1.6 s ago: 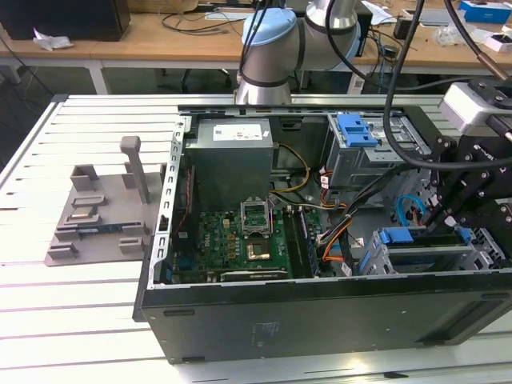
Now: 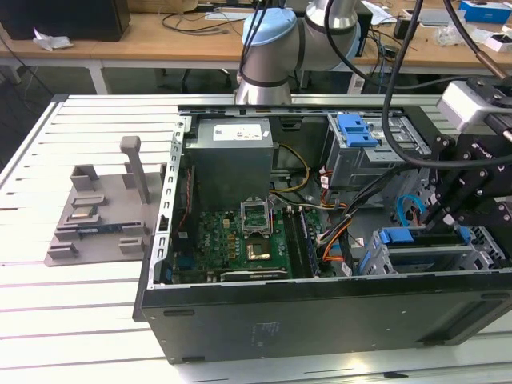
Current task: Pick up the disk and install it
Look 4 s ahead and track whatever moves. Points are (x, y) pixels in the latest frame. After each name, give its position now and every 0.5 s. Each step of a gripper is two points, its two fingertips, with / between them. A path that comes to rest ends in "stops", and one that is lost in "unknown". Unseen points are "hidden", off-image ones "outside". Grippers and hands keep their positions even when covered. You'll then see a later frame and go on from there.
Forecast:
black robot gripper: (420, 223)/(426, 231) (420, 223)/(426, 231) (420, 223)/(425, 231) (419, 224)/(424, 232) (418, 225)/(423, 233) (417, 226)/(422, 234) (417, 227)/(422, 235) (422, 220)/(427, 228) (434, 199)/(439, 207)

